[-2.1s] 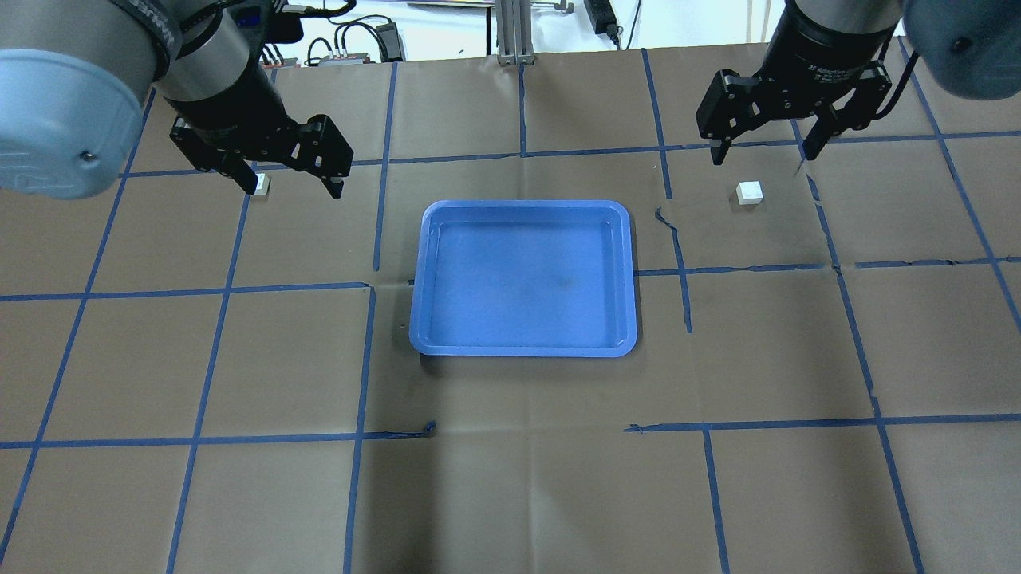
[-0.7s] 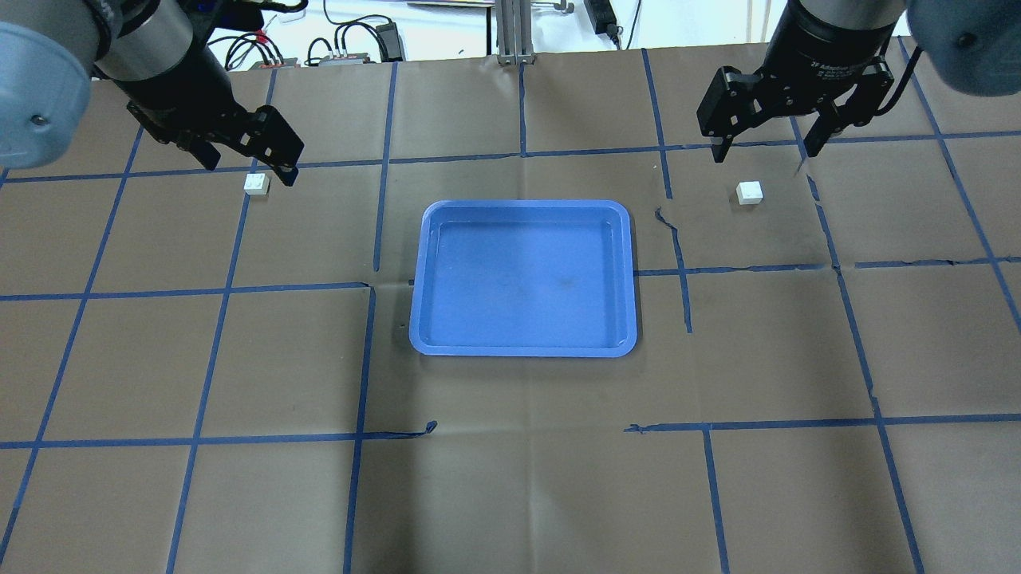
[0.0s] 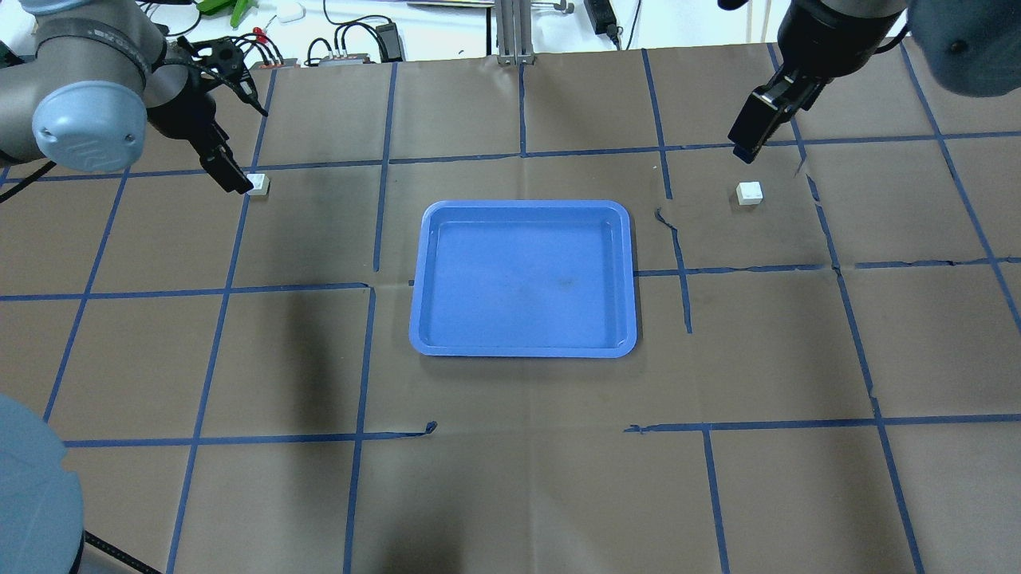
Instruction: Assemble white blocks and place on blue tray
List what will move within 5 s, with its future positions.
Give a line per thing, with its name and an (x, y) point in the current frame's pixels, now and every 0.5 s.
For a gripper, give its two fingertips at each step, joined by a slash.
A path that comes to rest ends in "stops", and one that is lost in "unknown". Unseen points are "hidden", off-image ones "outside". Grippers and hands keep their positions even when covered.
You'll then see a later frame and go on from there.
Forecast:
small white block: (257, 185) (257, 185) (257, 185) (257, 185) (257, 186) (277, 179) (350, 177) (429, 206) (482, 253) (503, 270) (511, 277)
robot's left gripper: (221, 141)/(245, 186) (222, 157)/(222, 203) (237, 160)/(233, 203) (250, 170)/(245, 211) (258, 176)/(255, 206) (263, 175)/(260, 192) (350, 165)/(348, 182) (441, 212)/(440, 230) (482, 250)/(482, 269) (500, 264)/(502, 283) (511, 269)/(514, 295)
robot's right gripper: (743, 156)/(796, 108) (792, 154)/(807, 93) (876, 152)/(862, 91) (873, 161)/(855, 106) (818, 177)/(804, 128) (785, 197)/(773, 151) (771, 208)/(759, 163) (764, 213)/(752, 169) (761, 214)/(751, 175) (760, 210)/(751, 179) (757, 203)/(752, 185)

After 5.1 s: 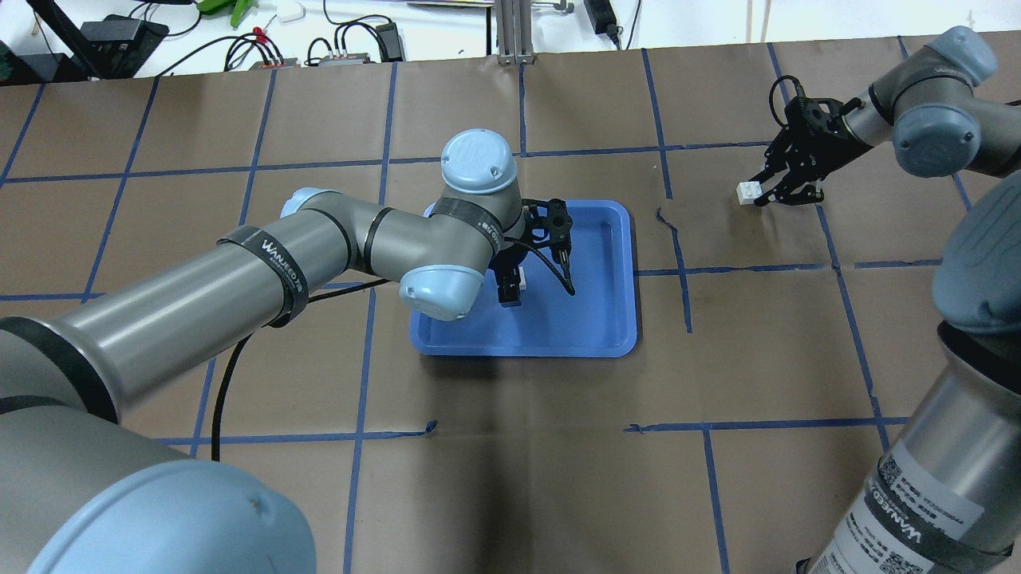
small white block: (750, 193) (753, 185) (746, 175) (696, 185) (618, 218) (556, 248) (545, 268) (541, 273) (538, 273) stops
robot's left gripper: (511, 262)/(515, 298) (495, 236)/(501, 289) (429, 187)/(451, 242) (365, 165)/(415, 209) (310, 170)/(383, 189) (298, 170)/(376, 179) (295, 167)/(373, 177) (290, 166)/(368, 175) stops
robot's right gripper: (757, 202)/(753, 185) (762, 194)/(757, 177) (762, 175)/(757, 156) (706, 200)/(701, 181) (620, 233)/(618, 213) (560, 261)/(559, 241) (551, 280)/(551, 260) (548, 285)/(548, 265) (544, 284)/(545, 265) stops

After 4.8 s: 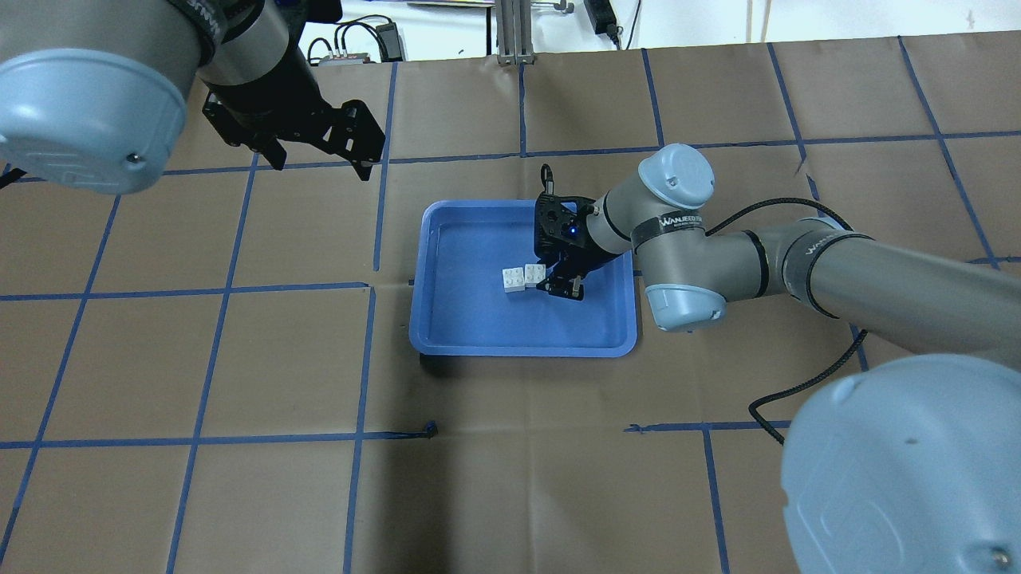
robot's right gripper: (540, 288)/(540, 268) (538, 288)/(538, 269) (537, 289)/(538, 270) (537, 289)/(539, 270) (537, 289)/(538, 270) (537, 289)/(538, 270) (535, 290)/(536, 270) (532, 301)/(535, 255) (534, 294)/(538, 244) (543, 275)/(549, 225) (575, 252)/(583, 202)

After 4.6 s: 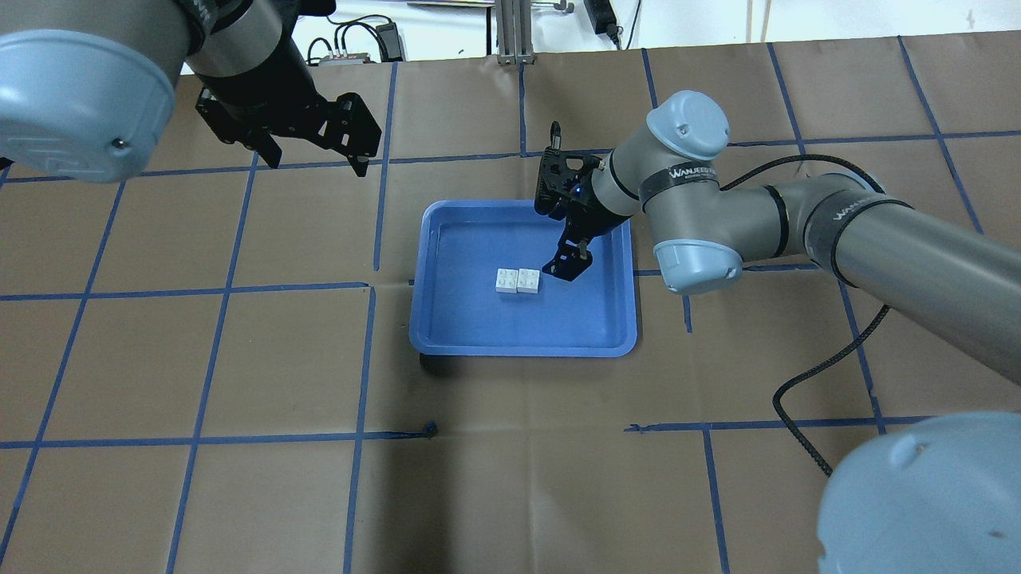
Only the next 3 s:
robot's left gripper: (282, 162)/(361, 169) (282, 161)/(361, 168) (282, 162)/(361, 168) (281, 161)/(360, 168) (276, 162)/(354, 167) (246, 154)/(323, 154) (221, 146)/(302, 144)
robot's right gripper: (548, 270)/(554, 220) (591, 244)/(600, 195) (678, 213)/(692, 163) (748, 156)/(797, 116) (774, 118)/(855, 104) (732, 112)/(817, 121) (713, 123)/(799, 133)

